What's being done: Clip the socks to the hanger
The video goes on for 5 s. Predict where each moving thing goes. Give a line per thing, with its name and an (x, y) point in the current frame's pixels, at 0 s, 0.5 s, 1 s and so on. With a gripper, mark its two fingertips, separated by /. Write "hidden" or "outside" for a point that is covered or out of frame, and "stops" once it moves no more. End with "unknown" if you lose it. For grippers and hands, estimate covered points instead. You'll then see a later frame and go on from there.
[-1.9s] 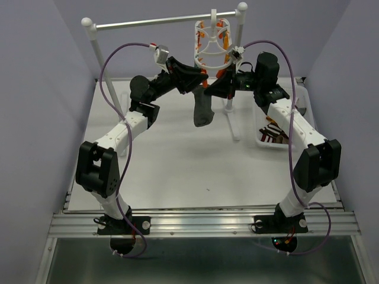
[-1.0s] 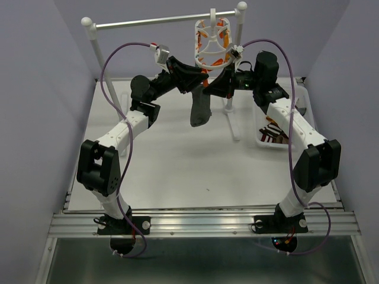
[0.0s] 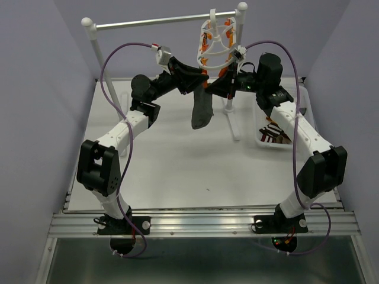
grey sock: (203, 106) (204, 106) (203, 104) (203, 104) (205, 104) (206, 104) (208, 95) (212, 95) (215, 97) hidden hidden
robot's left gripper: (207, 72)/(209, 76) (205, 72)/(208, 76) (204, 71)/(209, 82) (201, 72)/(207, 82) (183, 75)/(195, 84) (173, 83)/(187, 91) (172, 89)/(186, 98) (185, 98)/(197, 109) (219, 97)/(230, 112) (249, 84)/(266, 93) (230, 80)/(250, 85)
robot's right gripper: (204, 90)/(204, 90) (205, 87)/(205, 87) (204, 85)/(204, 85) (204, 85)/(205, 84) (204, 102)/(209, 89) (217, 103)/(231, 95) (240, 97)/(260, 97) (242, 77)/(264, 80) (257, 74)/(278, 78) (271, 76)/(292, 81) (269, 76)/(290, 81)

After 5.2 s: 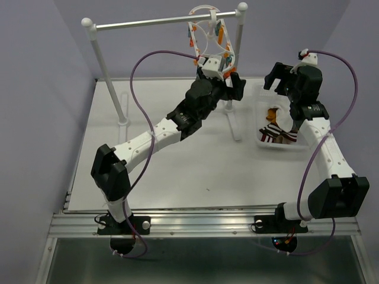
grey sock: hidden hidden (300, 112) (300, 112) (300, 112) (300, 112) (300, 112) (299, 114) (298, 114) (292, 108) (280, 97)
robot's left gripper: (223, 76)/(245, 80) (217, 75)/(240, 79) (209, 83)/(232, 89) (209, 86)/(232, 92) (207, 88)/(230, 95) (209, 89)/(232, 96) (210, 90)/(233, 97) (211, 90)/(233, 97) (210, 91)/(232, 97) (215, 92)/(236, 101) (220, 96)/(240, 106)
robot's right gripper: (268, 77)/(288, 81) (267, 78)/(287, 82) (269, 85)/(289, 92) (278, 107)/(296, 114) (282, 111)/(299, 118) (292, 108)/(306, 117) (297, 112)/(304, 120) (303, 107)/(308, 117) (301, 112)/(302, 114) (314, 99)/(314, 99) (295, 86)/(295, 86)

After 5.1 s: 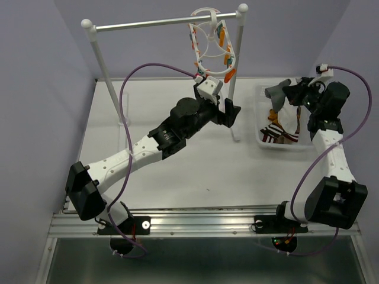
white oval clip hanger: (213, 43) (213, 43) (213, 43) (213, 43) (213, 43) (213, 43) (213, 43) (210, 34) (212, 37) stops
grey sock: hidden hidden (206, 98) (206, 98) (206, 98) (206, 98) (207, 98) (196, 93) (195, 98) stops
grey sock: (278, 95) (260, 108) (258, 107) (262, 94) (259, 91) (256, 88) (252, 105) (236, 95) (233, 93) (233, 96) (233, 98)
robot's left gripper: (220, 97)/(240, 107) (218, 96)/(237, 107) (225, 102)/(241, 112) (236, 110)/(249, 121) (252, 101)/(264, 113) (252, 95)/(264, 105) (259, 103)/(259, 103) (243, 94)/(243, 94) (241, 89)/(241, 89) (246, 94)/(246, 94) (246, 96)/(246, 96)
robot's right gripper: (284, 87)/(284, 87) (265, 101)/(265, 101) (257, 103)/(257, 103) (268, 85)/(268, 85) (269, 83)/(269, 83) (264, 81)/(264, 81) (255, 86)/(263, 95) (254, 105)/(269, 103) (242, 115)/(257, 98) (239, 104)/(253, 84) (246, 97)/(247, 96)

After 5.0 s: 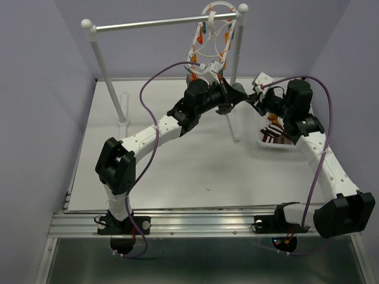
grey sock: (194, 97) (193, 100) (193, 97) (199, 100) (205, 103) (211, 104) (214, 102) (218, 100) (224, 95) stops
grey sock: (233, 98) (259, 107) (246, 96) (247, 103) (248, 104) (247, 106) (243, 117) (230, 118) (221, 119) (225, 126) (232, 137)
robot's left gripper: (246, 96)/(246, 96) (234, 104)/(248, 112) (229, 114)/(240, 128) (232, 109)/(242, 126) (240, 108)/(245, 118) (241, 121)/(241, 121) (248, 128)/(248, 128) (235, 112)/(235, 112) (232, 115)/(232, 115) (231, 123)/(231, 123) (243, 131)/(243, 131)
robot's right gripper: (246, 97)/(247, 96) (257, 97)/(257, 97) (257, 87)/(257, 87) (255, 93)/(255, 93) (253, 93)/(253, 93) (267, 83)/(267, 83) (247, 104)/(266, 99) (251, 118)/(270, 108) (243, 126)/(254, 105) (248, 143)/(246, 120) (243, 147)/(241, 133)

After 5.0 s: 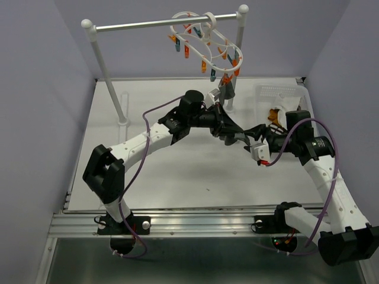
grey sock: (225, 95) (224, 96) (223, 96) (222, 98) (221, 100) (222, 100) hidden (204, 105) (185, 96) (178, 88) (177, 85)
grey sock: (232, 137) (230, 136) (228, 133) (230, 124) (237, 116) (242, 114) (248, 110) stops
robot's left gripper: (243, 131)/(243, 131) (243, 132)/(243, 132) (236, 127)/(236, 127) (220, 121)/(230, 112) (225, 99)/(240, 103) (234, 87)/(251, 96) (224, 80)/(245, 85) (219, 83)/(240, 89) (218, 79)/(238, 84) (201, 77)/(222, 81) (203, 74)/(223, 80)
robot's right gripper: (243, 147)/(241, 133) (241, 141)/(241, 136) (238, 125)/(238, 125) (238, 110)/(238, 110) (243, 101)/(243, 101) (249, 103)/(249, 103) stops

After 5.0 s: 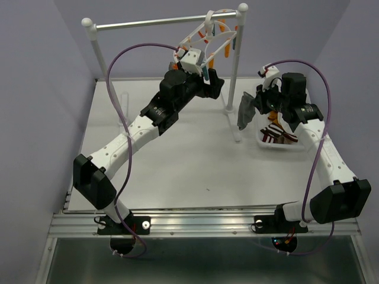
white oval clip hanger: (206, 41) (208, 42) (209, 42) (211, 42) (212, 42) stops
grey sock: (177, 85) (184, 90) (191, 95) (195, 99) (189, 95) (190, 95) (188, 96) (189, 98) (189, 92) (196, 93) (200, 94)
grey sock: (246, 110) (245, 110) (243, 110) (242, 111) (242, 111) (241, 111) (241, 112) (240, 112) (237, 112) (228, 121) (221, 132)
robot's left gripper: (203, 74)/(223, 80) (202, 82)/(220, 92) (200, 83)/(215, 91) (198, 79)/(213, 89) (207, 80)/(218, 90) (209, 76)/(215, 86) (210, 77)/(214, 84) (210, 78)/(213, 82) (204, 80)/(212, 86) (209, 98)/(215, 113) (215, 104)/(219, 121)
robot's right gripper: (252, 102)/(252, 102) (250, 102)/(250, 102) (249, 103)/(249, 103) (249, 102)/(249, 102) (248, 102)/(248, 102) (248, 103)/(248, 103) (247, 104)/(247, 104) (246, 103)/(246, 103) (244, 103)/(244, 103) (236, 110)/(236, 110) (228, 121)/(228, 121)

